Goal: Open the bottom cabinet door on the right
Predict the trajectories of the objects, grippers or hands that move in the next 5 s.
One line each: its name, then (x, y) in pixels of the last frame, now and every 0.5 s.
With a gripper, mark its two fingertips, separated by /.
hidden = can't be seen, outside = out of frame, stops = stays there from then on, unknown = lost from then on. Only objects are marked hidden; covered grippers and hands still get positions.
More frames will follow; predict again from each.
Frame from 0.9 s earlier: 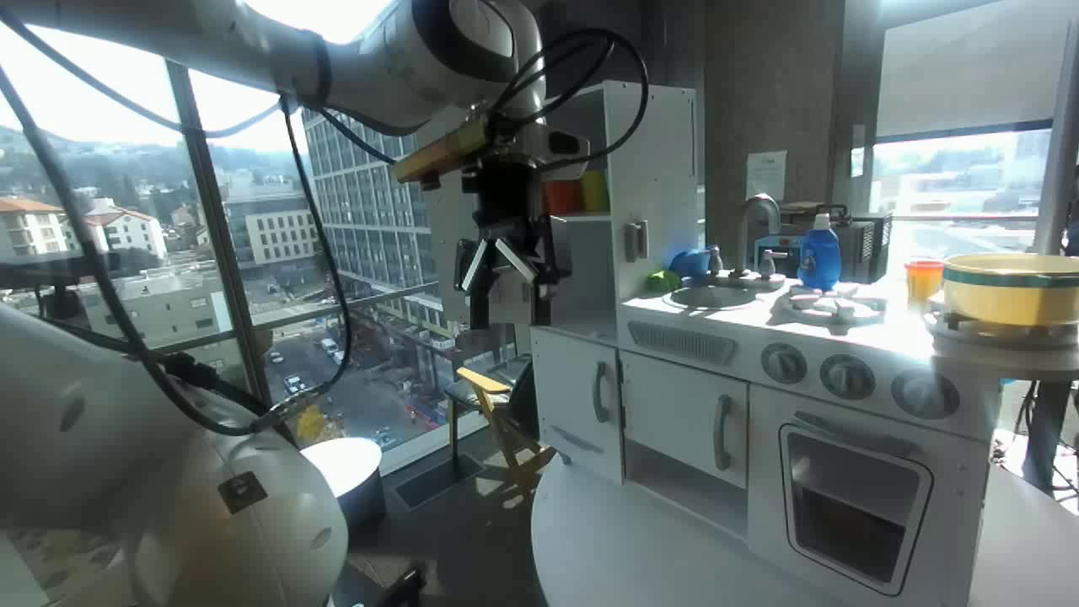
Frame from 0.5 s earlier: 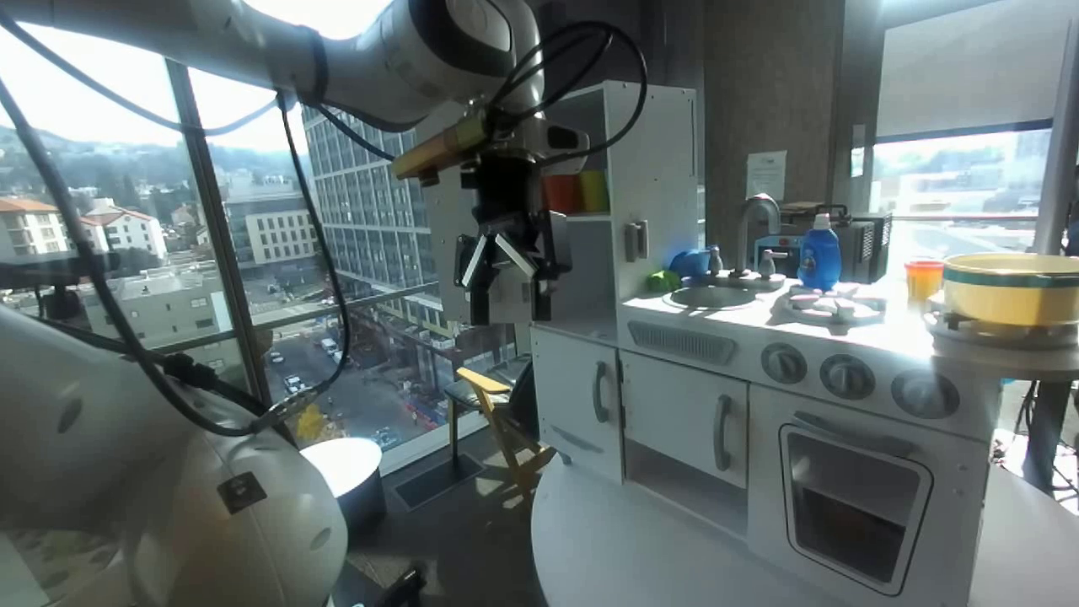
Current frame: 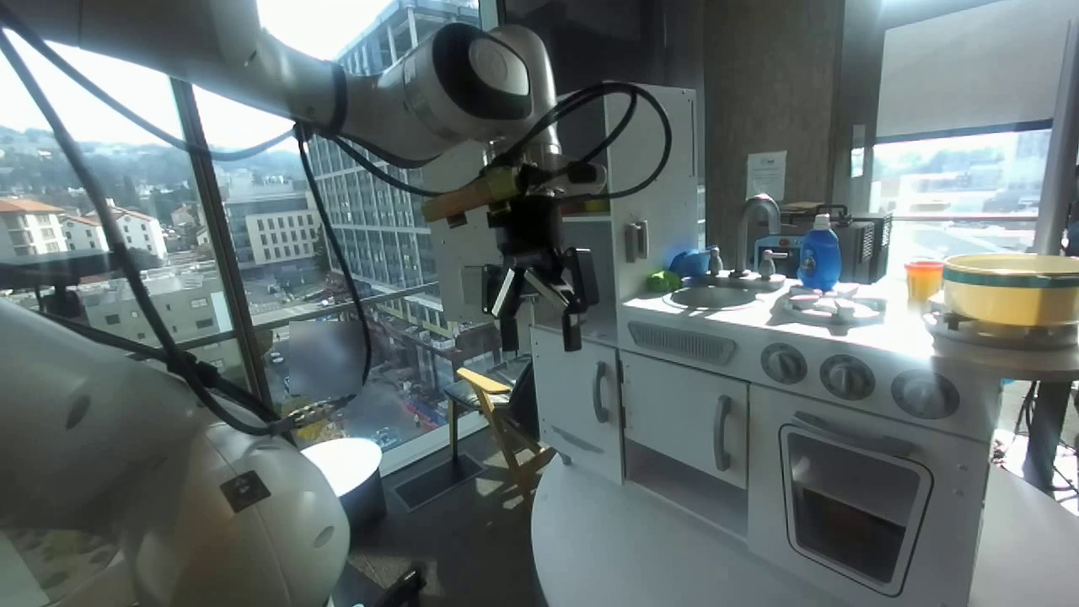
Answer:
gripper: (575, 349)/(516, 351) (645, 414)/(593, 409) (670, 472)/(635, 455) (672, 526)/(657, 491) (674, 510)/(664, 474) (744, 507)/(746, 457) (758, 517)/(785, 461) (764, 462)/(806, 411) (784, 434)/(830, 380) (803, 444)/(840, 384) (787, 472)/(817, 413)

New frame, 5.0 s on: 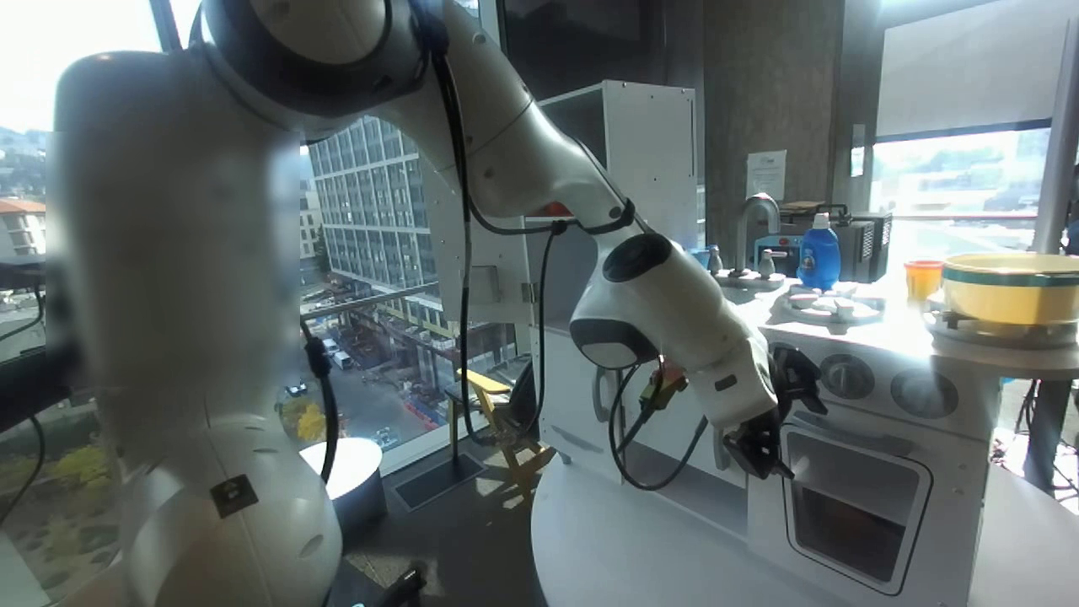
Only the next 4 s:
white toy oven door with window: (860, 504) (860, 504) (860, 504) (860, 504) (860, 520) (865, 532) stops
gripper: (787, 472)/(817, 413) (790, 488)/(816, 431) (807, 467)/(833, 410) (805, 488)/(831, 431) (823, 513)/(843, 450) (838, 537)/(853, 467) (844, 545)/(857, 473) (837, 542)/(854, 473) (834, 542)/(851, 473)

